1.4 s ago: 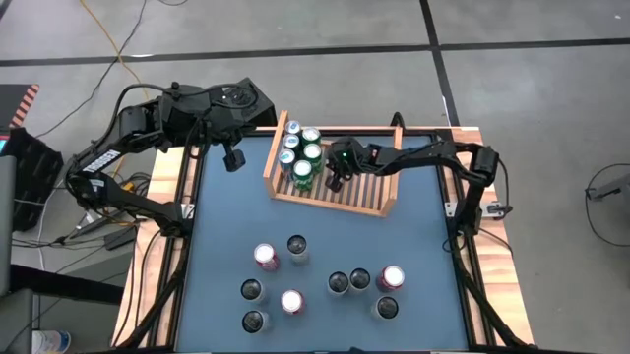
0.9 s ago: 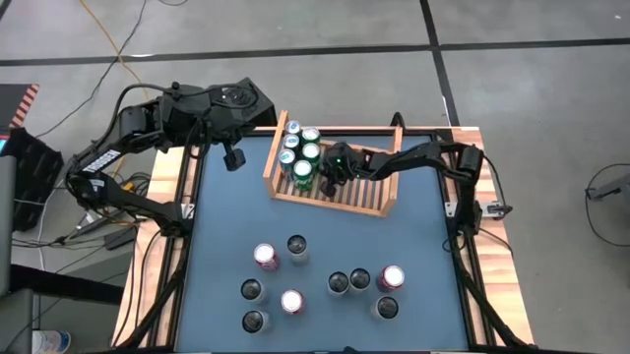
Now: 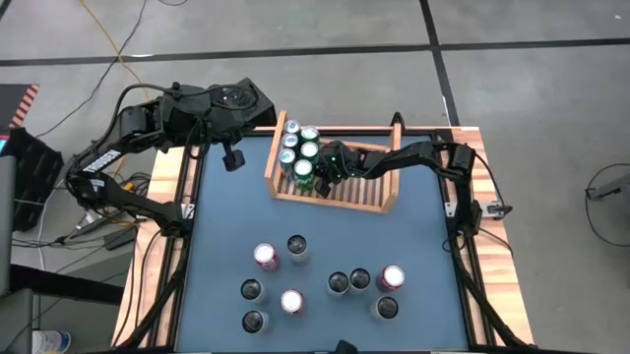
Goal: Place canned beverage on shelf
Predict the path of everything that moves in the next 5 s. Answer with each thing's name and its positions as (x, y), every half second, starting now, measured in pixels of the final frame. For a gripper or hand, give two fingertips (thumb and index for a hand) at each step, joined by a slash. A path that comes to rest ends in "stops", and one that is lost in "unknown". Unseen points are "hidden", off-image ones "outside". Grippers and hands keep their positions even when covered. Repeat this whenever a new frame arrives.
robot's right gripper: (315, 170)/(315, 170) (323, 168)/(323, 168) (318, 155)/(324, 143) (316, 157)/(322, 142) (312, 159)/(316, 145) (311, 155)/(315, 143) (314, 157)/(317, 147) (319, 165)/(323, 153) (316, 168)/(319, 157) (312, 166)/(315, 154) (319, 165)/(322, 152)

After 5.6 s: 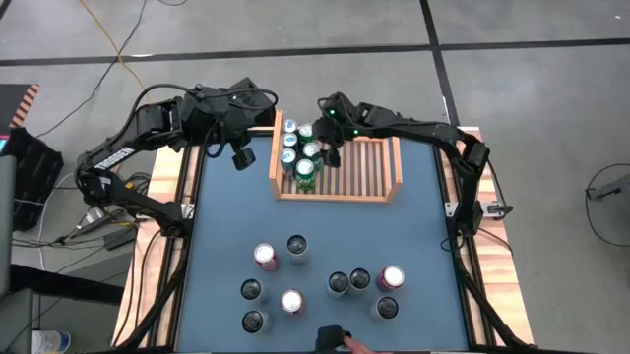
hand on the right: (345, 352)/(345, 337) (341, 352)/(340, 341) (341, 352)/(340, 339) (341, 352)/(340, 339) (340, 352)/(338, 338) (337, 352)/(336, 339) (345, 352)/(343, 338) (354, 351)/(351, 336) (363, 351)/(359, 334) (367, 351)/(361, 334) (371, 350)/(363, 333)
robot's right gripper: (312, 153)/(313, 134) (311, 162)/(311, 143) (310, 164)/(310, 146) (311, 162)/(311, 146) (309, 156)/(310, 141) (303, 163)/(305, 145) (309, 160)/(312, 143) (311, 168)/(312, 151) (321, 149)/(324, 135) (318, 146)/(321, 136) (315, 139)/(316, 134)

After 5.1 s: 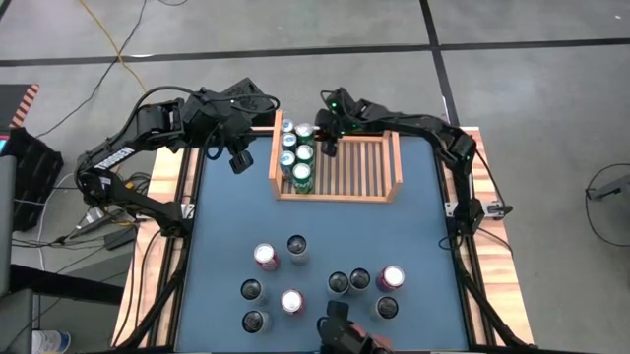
hand on the right: (372, 350)/(363, 333) (386, 351)/(376, 336) outside outside outside outside outside outside outside outside outside
robot's left gripper: (254, 130)/(257, 137) (254, 130)/(257, 137) (256, 128)/(259, 135) (256, 127)/(259, 135) (256, 127)/(259, 135) (256, 128)/(259, 135) (256, 127)/(259, 135) (257, 127)/(260, 134) (257, 126)/(260, 134) (263, 182)/(260, 194) (267, 221)/(259, 243)
robot's right gripper: (314, 139)/(315, 135) (320, 138)/(322, 134) (325, 156)/(326, 153) (306, 191)/(306, 191) (299, 199)/(299, 199) (302, 185)/(302, 185) (305, 182)/(305, 182) (306, 182)/(306, 182) (310, 184)/(310, 183) (346, 191)/(348, 180) (376, 216)/(377, 200)

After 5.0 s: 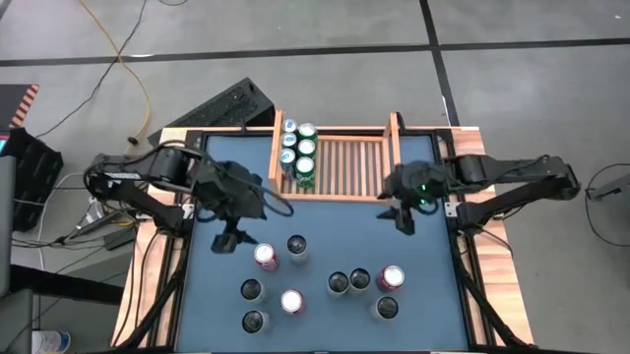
robot's left gripper: (267, 221)/(259, 243) (258, 225)/(252, 249) (242, 244)/(233, 267) (233, 217)/(228, 243) (262, 225)/(260, 247) (267, 237)/(263, 258) (270, 244)/(268, 264) (267, 235)/(270, 255) (269, 241)/(272, 262) stops
robot's right gripper: (376, 216)/(377, 200) (355, 235)/(355, 217) (308, 242)/(305, 219) (305, 251)/(300, 223) (331, 235)/(334, 203) (339, 235)/(343, 203) (343, 234)/(346, 203) (343, 235)/(346, 204) (345, 243)/(348, 211) (347, 251)/(350, 218) (346, 248)/(349, 216)

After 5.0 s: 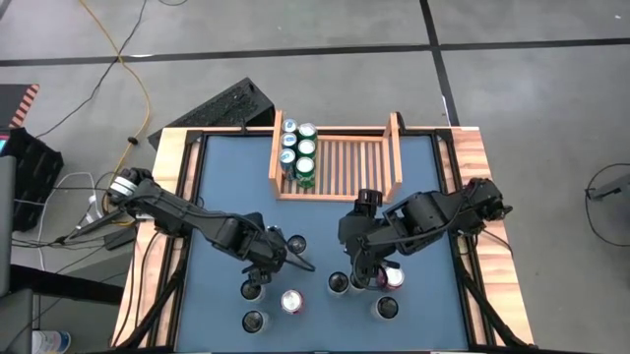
robot's left gripper: (266, 243)/(269, 264) (261, 242)/(265, 263) (259, 239)/(263, 260) (259, 237)/(263, 263) (262, 240)/(265, 268) (267, 244)/(270, 271) (267, 243)/(271, 268) (266, 248)/(269, 265) (264, 250)/(265, 265) (258, 241)/(255, 264) (258, 247)/(251, 272)

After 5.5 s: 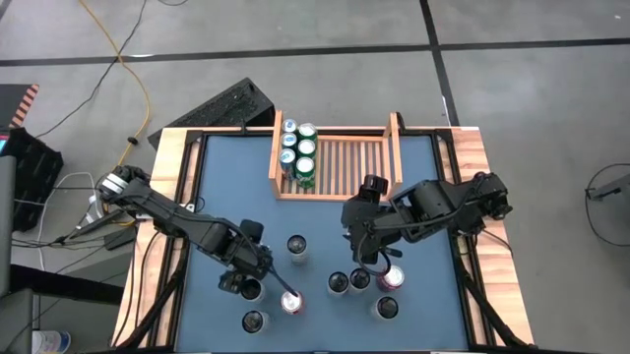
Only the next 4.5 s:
red can: hidden hidden hidden (263, 264) (262, 263) (260, 252) (277, 211) (311, 161) (331, 147) (329, 150)
hand on the left: outside outside outside outside outside outside outside outside (318, 346)/(307, 345) (320, 331)/(310, 332)
robot's left gripper: (257, 251)/(248, 275) (256, 243)/(247, 267) (260, 246)/(252, 270) (263, 250)/(256, 275) (264, 252)/(259, 270) (264, 240)/(261, 259) (278, 198)/(278, 217) (311, 148)/(312, 166) (331, 128)/(331, 145) (330, 137)/(330, 152)
robot's right gripper: (346, 234)/(351, 201) (344, 232)/(351, 200) (343, 229)/(350, 198) (345, 233)/(351, 201) (346, 236)/(351, 204) (351, 233)/(355, 202) (370, 210)/(375, 179) (376, 196)/(381, 165) (375, 194)/(381, 163) (373, 184)/(381, 154)

